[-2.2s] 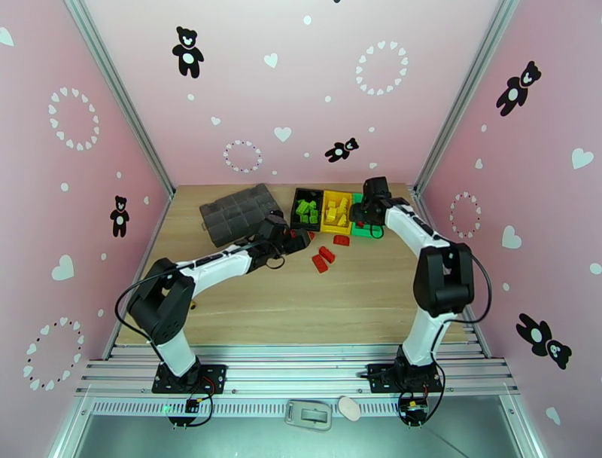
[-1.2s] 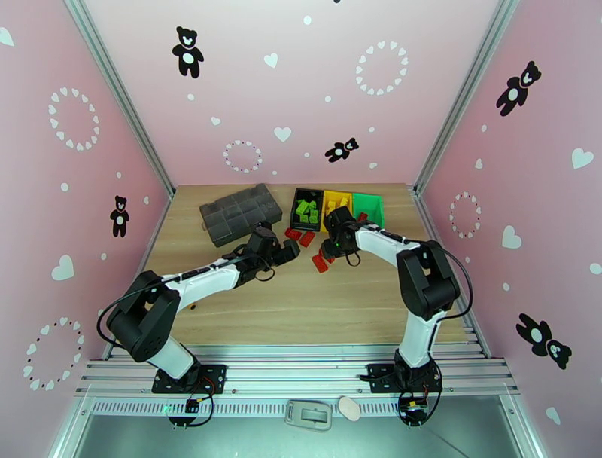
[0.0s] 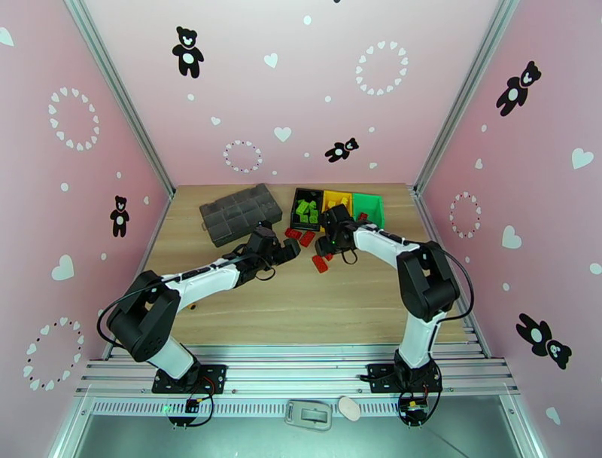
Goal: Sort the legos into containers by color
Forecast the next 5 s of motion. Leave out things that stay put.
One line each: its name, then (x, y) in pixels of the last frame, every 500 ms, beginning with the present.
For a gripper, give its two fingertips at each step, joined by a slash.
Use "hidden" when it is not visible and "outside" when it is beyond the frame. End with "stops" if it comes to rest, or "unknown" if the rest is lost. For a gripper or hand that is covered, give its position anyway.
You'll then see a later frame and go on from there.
red lego brick: (326, 254) (329, 251) (332, 246) hidden hidden hidden (371, 221) stops
left gripper: (289, 242)/(294, 254) (297, 238)/(302, 251) (309, 232)/(314, 244) (324, 223)/(328, 235) (339, 214)/(342, 226) (314, 229)/(318, 241) (293, 244)/(299, 256) (287, 251)/(293, 263) (293, 247)/(299, 260) (303, 240)/(309, 253) (331, 221)/(336, 234)
right gripper: (322, 257)/(330, 247) (325, 254)/(331, 246) (328, 249)/(335, 241) (347, 228)/(354, 223) (365, 207)/(373, 204) (349, 218)/(361, 212) (326, 248)/(337, 240) (315, 265)/(326, 259) (318, 263)/(327, 258) (322, 259)/(330, 254) (355, 223)/(364, 220)

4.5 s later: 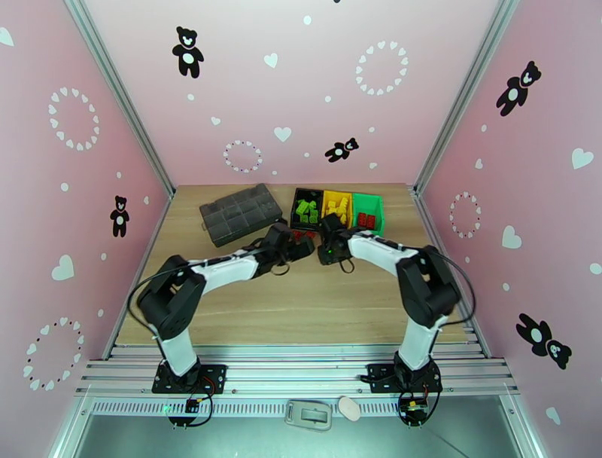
red lego brick: (307, 238) (307, 238) (307, 238) (307, 238) hidden (307, 238) (305, 239) (305, 239) hidden (373, 219) hidden
left gripper: (303, 240)/(309, 253) (331, 221)/(336, 234) (321, 223)/(326, 235) (302, 229)/(308, 241) (275, 243)/(281, 255) (269, 248)/(275, 260) (269, 248)/(275, 261) (276, 244)/(281, 256) (295, 231)/(300, 243) (307, 222)/(310, 235) (299, 224)/(302, 236)
right gripper: (322, 259)/(330, 254) (355, 223)/(364, 220) (353, 218)/(363, 214) (340, 221)/(353, 216) (302, 239)/(315, 239) (297, 234)/(311, 239) (299, 236)/(310, 241) (310, 237)/(319, 241) (339, 232)/(347, 235) (362, 217)/(373, 220) (349, 214)/(358, 222)

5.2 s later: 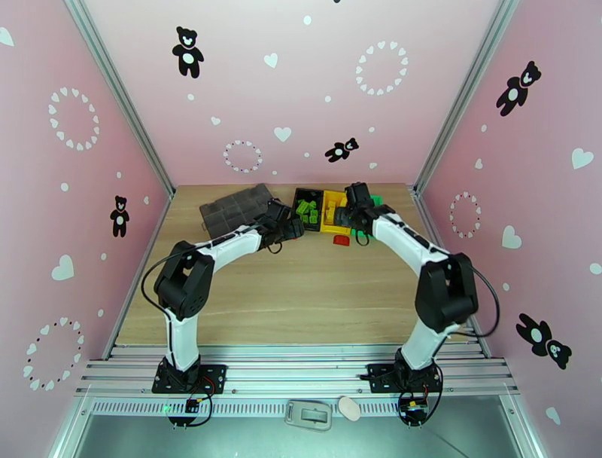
left gripper: (293, 224)/(296, 237) (294, 228)/(296, 240) (295, 231)/(296, 242) (300, 231)/(301, 240) (324, 225)/(325, 234) (349, 219)/(350, 227) (365, 212)/(366, 222) (361, 210)/(363, 223) (329, 225)/(332, 238) (297, 241)/(301, 254) (271, 264)/(275, 276)
right gripper: (340, 214)/(345, 224) (342, 226)/(345, 238) (344, 232)/(346, 244) (350, 235)/(351, 248) (362, 239)/(361, 252) (374, 243)/(372, 256) (381, 247)/(377, 260) (376, 248)/(373, 262) (359, 242)/(356, 255) (341, 236)/(339, 248) (337, 232)/(337, 245)

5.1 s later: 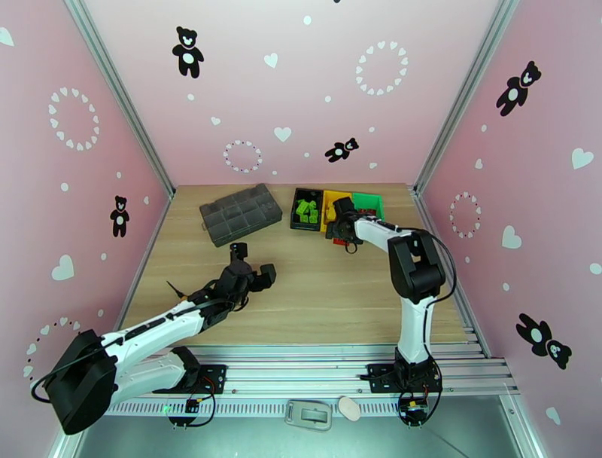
red lego brick: (341, 240) (340, 240) (338, 247) (336, 252) (336, 253) hidden hidden hidden hidden hidden hidden
left gripper: (266, 269)/(270, 281) (265, 268)/(269, 280) (266, 268)/(269, 280) (268, 266)/(272, 278) (271, 264)/(275, 276) (273, 263)/(277, 275) (272, 263)/(275, 276) (270, 263)/(273, 276) (277, 258)/(280, 271) (304, 238)/(308, 250) (328, 218)/(332, 231)
right gripper: (337, 231)/(337, 244) (337, 232)/(337, 243) (335, 238)/(336, 248) (334, 238)/(335, 249) (332, 234)/(334, 246) (330, 240)/(331, 252) (327, 244)/(329, 256) (323, 241)/(326, 252) (323, 240)/(328, 249) (340, 228)/(344, 236) (363, 206)/(366, 216)

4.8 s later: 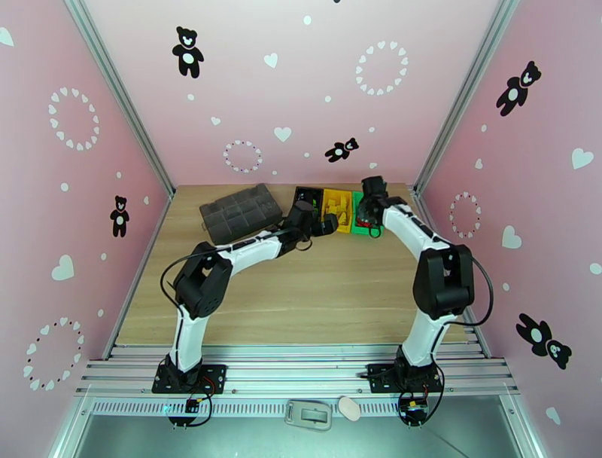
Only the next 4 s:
left gripper: (328, 218)/(332, 230) (328, 220)/(332, 232) (272, 217)/(290, 219) (216, 215)/(248, 206) (184, 224)/(220, 210) (186, 240)/(215, 231) (186, 242)/(214, 235) stops
right gripper: (363, 209)/(366, 218) (363, 202)/(367, 214) (370, 210)/(384, 216) (377, 219)/(402, 219) (380, 234)/(410, 233) (378, 249)/(405, 251) (375, 249)/(401, 251) stops

